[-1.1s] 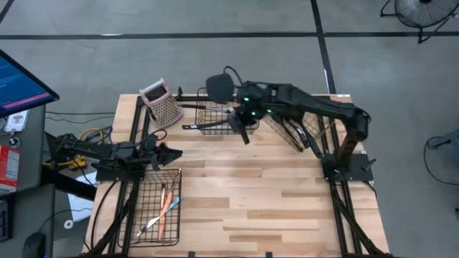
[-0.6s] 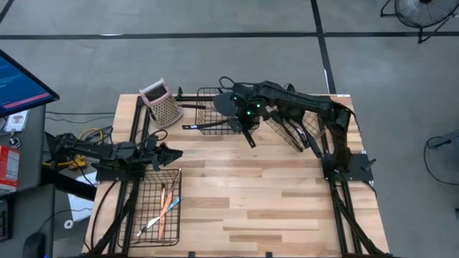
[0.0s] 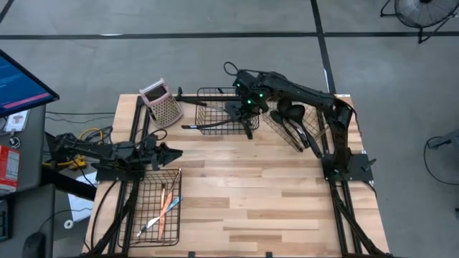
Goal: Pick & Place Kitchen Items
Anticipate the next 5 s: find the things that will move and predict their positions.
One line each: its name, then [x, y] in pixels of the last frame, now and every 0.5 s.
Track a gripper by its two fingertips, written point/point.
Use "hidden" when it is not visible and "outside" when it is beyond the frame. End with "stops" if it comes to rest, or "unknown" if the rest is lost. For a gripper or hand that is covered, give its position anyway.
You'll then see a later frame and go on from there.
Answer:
robot's right gripper: [235, 122]/[244, 119] [224, 115]/[232, 111] [284, 109]/[283, 92] [328, 108]/[328, 92] [322, 127]/[321, 113] [302, 138]/[302, 126] [292, 147]/[291, 136] [288, 152]/[288, 141] stops

